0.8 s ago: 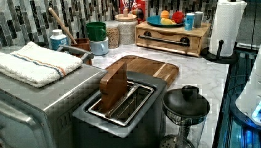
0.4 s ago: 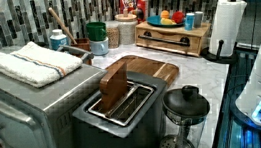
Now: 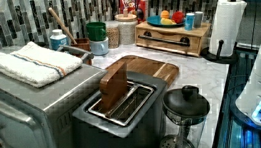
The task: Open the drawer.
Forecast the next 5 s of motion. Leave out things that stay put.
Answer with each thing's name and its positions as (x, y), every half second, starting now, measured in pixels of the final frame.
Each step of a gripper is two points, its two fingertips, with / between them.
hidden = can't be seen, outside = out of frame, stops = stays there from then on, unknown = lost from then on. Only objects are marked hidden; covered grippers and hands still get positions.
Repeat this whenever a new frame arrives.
black robot gripper: outside outside (134, 27)/(146, 23) (146, 31)/(157, 26) (155, 27)/(164, 23) (151, 28)/(159, 23) (150, 33)/(157, 28) (153, 43)/(160, 37) (158, 50)/(165, 44) (157, 50)/(165, 45) (154, 52)/(163, 47)

